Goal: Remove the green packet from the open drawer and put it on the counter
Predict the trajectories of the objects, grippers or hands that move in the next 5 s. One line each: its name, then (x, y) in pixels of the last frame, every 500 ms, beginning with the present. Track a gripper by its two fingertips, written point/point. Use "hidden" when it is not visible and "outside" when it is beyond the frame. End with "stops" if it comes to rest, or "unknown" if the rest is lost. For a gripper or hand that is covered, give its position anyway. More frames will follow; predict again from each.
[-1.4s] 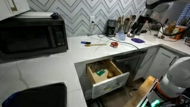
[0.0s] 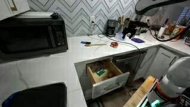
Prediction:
gripper: (130, 39)/(124, 39) (123, 44)/(115, 44) (119, 47)/(110, 46) (119, 47)/(110, 46) (116, 54)/(107, 53) (114, 61)/(105, 59) (111, 65)/(103, 62) (111, 66)/(103, 64) (110, 67)/(102, 64) (108, 68)/(100, 65) (106, 69)/(98, 66)

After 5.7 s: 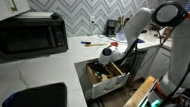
green packet: (100, 72) hidden hidden (99, 72) (99, 72) (101, 65) (104, 57) (103, 48) (104, 46) (105, 48) (105, 48)
gripper: (100, 70)/(97, 68) (98, 70)/(98, 70) (98, 70)/(97, 70) (97, 69)/(97, 69) (98, 68)/(98, 68) (100, 63)/(100, 63) (103, 52)/(103, 52) (103, 43)/(103, 42) (105, 43)/(104, 43) (105, 45)/(105, 45) (104, 47)/(103, 46)

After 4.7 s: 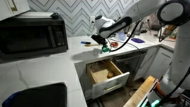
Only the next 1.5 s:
gripper: (104, 46)/(104, 46) (102, 46)/(100, 44) (102, 45)/(95, 41) (112, 42)/(103, 40)

